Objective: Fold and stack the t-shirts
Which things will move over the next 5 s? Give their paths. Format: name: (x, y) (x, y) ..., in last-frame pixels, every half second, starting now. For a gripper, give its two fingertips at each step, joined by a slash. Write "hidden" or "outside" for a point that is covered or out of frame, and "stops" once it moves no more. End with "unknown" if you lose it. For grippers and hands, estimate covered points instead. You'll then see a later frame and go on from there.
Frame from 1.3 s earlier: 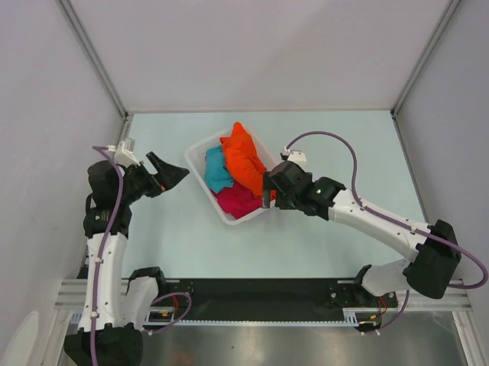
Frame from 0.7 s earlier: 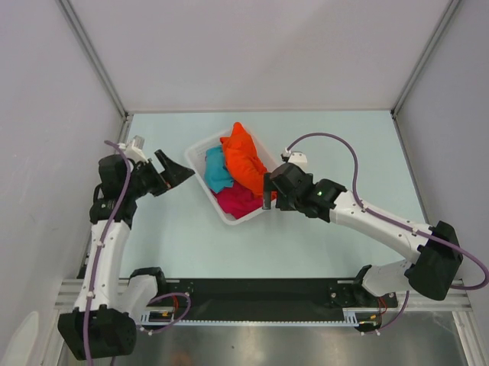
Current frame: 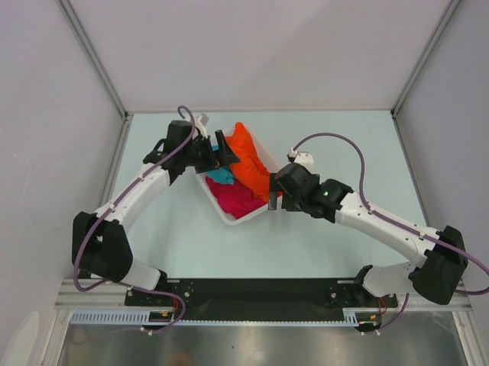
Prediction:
orange t-shirt: (247, 161) (250, 160) (253, 159) (254, 153) (212, 140) (189, 170) (191, 192) (189, 206) (186, 223) (186, 230) (186, 230)
white plastic basket: (235, 174) (235, 174) (236, 174) (236, 174) (235, 173) (234, 172) (232, 171) (228, 172) (239, 172) (288, 165) (340, 159)
teal t-shirt: (225, 164) (225, 165) (226, 166) (226, 167) (226, 164) (226, 161) (224, 159) (217, 160) (219, 171) (261, 164) (311, 144)
crimson t-shirt: (240, 190) (240, 190) (240, 190) (241, 190) (240, 188) (241, 186) (241, 184) (236, 183) (249, 179) (297, 171) (342, 166)
robot's left gripper: (220, 166)/(239, 160) (232, 163)/(252, 158) (243, 172)/(247, 172) (247, 144)/(247, 144) (200, 126)/(200, 126) (169, 166)/(169, 166) (173, 185)/(173, 185) (171, 194)/(191, 183) stops
robot's right gripper: (272, 201)/(299, 201) (278, 205)/(304, 205) (280, 205)/(307, 206) (283, 209)/(310, 211) (277, 215)/(302, 214) (269, 208)/(294, 207) (260, 194)/(286, 192) (261, 192)/(285, 189) (284, 171)/(286, 172) (339, 172)/(342, 174) (391, 191)/(392, 193)

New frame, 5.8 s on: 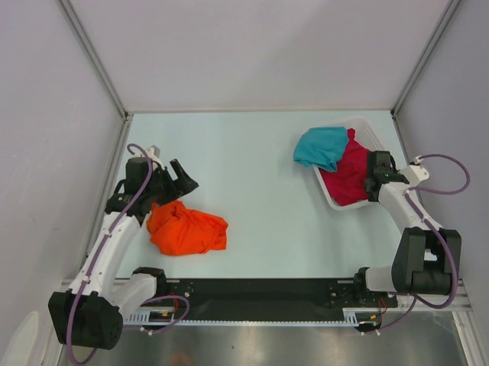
white plastic basket: (351, 163) (351, 163) (354, 164) (355, 164) (356, 164) (359, 164) (363, 164) (366, 164) (367, 164) (374, 163) (389, 166)
teal t-shirt: (321, 147) (321, 147) (321, 147) (323, 146) (325, 144) (331, 144) (339, 145) (343, 144) (343, 144) (349, 143) (368, 147)
crimson t-shirt: (346, 170) (346, 170) (347, 170) (348, 170) (349, 169) (353, 169) (359, 169) (361, 169) (362, 168) (365, 168) (380, 171)
robot's right gripper: (389, 195)/(391, 199) (377, 172)/(389, 181) (346, 166)/(360, 173) (304, 162)/(319, 163) (273, 169)/(285, 166) (307, 157)/(319, 157) (325, 155)/(336, 158) (318, 148)/(331, 150) (285, 154)/(296, 154) (288, 166)/(299, 164) (340, 163)/(350, 166)

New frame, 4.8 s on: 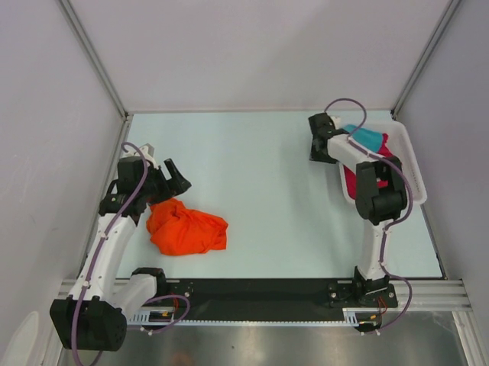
orange t-shirt: (186, 230) (186, 230) (186, 230) (186, 230) (186, 230) (197, 217) (228, 184) (238, 177) (248, 174) (253, 178) (248, 172)
white plastic basket: (380, 163) (401, 169) (405, 170) stops
teal t-shirt: (359, 143) (379, 153) (384, 155) stops
crimson t-shirt: (370, 169) (394, 175) (400, 177) stops
robot's left gripper: (168, 193)/(189, 184) (168, 192)/(189, 184) (168, 192)/(189, 183) (153, 193)/(175, 181) (155, 195)/(177, 181) (157, 195)/(179, 182) (163, 198)/(184, 185) (173, 200)/(192, 188) (205, 207)/(220, 194) (241, 206)/(247, 201) (238, 177)/(238, 177)
robot's right gripper: (319, 160)/(329, 161) (345, 166)/(354, 170) (293, 167)/(305, 168) (230, 214)/(242, 209) (215, 234)/(225, 229) (231, 211)/(231, 211) (246, 145)/(246, 145) (254, 135)/(254, 135) (269, 134)/(269, 134) (272, 140)/(272, 140) (290, 136)/(290, 136)

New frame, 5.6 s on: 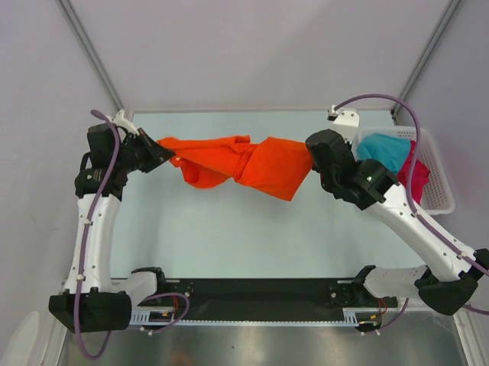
orange t-shirt: (241, 164) (241, 170) (227, 198) (225, 200) (224, 200) (228, 199) (232, 174) (253, 180) (253, 180) (286, 198) (291, 202)
robot's left gripper: (172, 152)/(172, 152) (171, 159)/(171, 159) (175, 172)/(175, 172) (178, 182)/(178, 182) (178, 182)/(178, 182) (178, 183)/(178, 183) (164, 163)/(164, 163) (165, 159)/(165, 159) (158, 160)/(160, 159) (171, 156)/(172, 154) (199, 179)/(203, 171)
robot's right gripper: (326, 152)/(326, 152) (328, 159)/(328, 159) (312, 168)/(319, 169) (274, 187)/(281, 187) (257, 205)/(263, 204) (272, 188)/(272, 188) (309, 140)/(309, 140) (342, 137)/(342, 137) (331, 153)/(331, 153) (331, 153)/(331, 153) (314, 166)/(314, 166)

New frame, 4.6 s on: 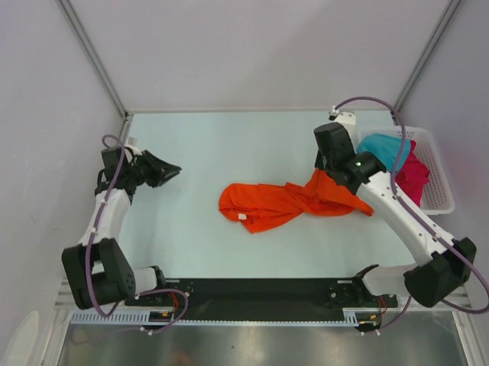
orange t-shirt: (292, 201) (290, 202) (287, 204) (287, 204) (281, 198) (254, 185) (249, 197) (245, 208) stops
robot's left gripper: (178, 170)/(179, 167) (205, 178)/(212, 169) (224, 186)/(237, 175) (246, 185)/(246, 185) (237, 152)/(237, 152) (170, 128)/(170, 128) (169, 133)/(169, 133) (171, 153)/(171, 153) (173, 157)/(173, 157) stops
robot's right gripper: (325, 157)/(325, 157) (315, 166)/(315, 166) (311, 181)/(311, 181) (318, 183)/(318, 183) (323, 173)/(323, 173) (347, 162)/(347, 162) (341, 159)/(341, 159) (302, 191)/(308, 191) (287, 211)/(294, 210) (289, 243)/(295, 242) (280, 250)/(286, 249)

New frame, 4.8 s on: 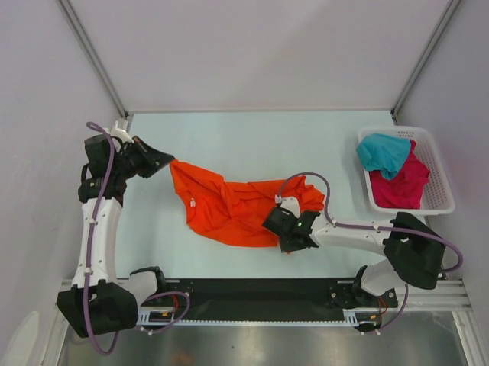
orange t-shirt: (244, 209) (244, 209) (238, 206) (237, 207) (246, 208) (239, 197) (231, 191) stops
robot's left gripper: (173, 157)/(173, 157) (173, 159)/(173, 159) (171, 150)/(171, 150) (159, 134)/(159, 134) (149, 123)/(149, 123) (160, 136)/(160, 136) (158, 112)/(158, 112) (157, 139)/(170, 121) (181, 193)/(202, 182) (187, 221)/(210, 214) (189, 228)/(213, 223)
robot's right gripper: (286, 247)/(291, 246) (279, 250)/(279, 250) (272, 221)/(272, 221) (320, 172)/(320, 172) (354, 153)/(354, 153) (338, 149)/(338, 149) (327, 107)/(327, 107) (315, 159)/(318, 159) (302, 205)/(306, 205) (289, 222)/(292, 222) (293, 226)/(297, 226)

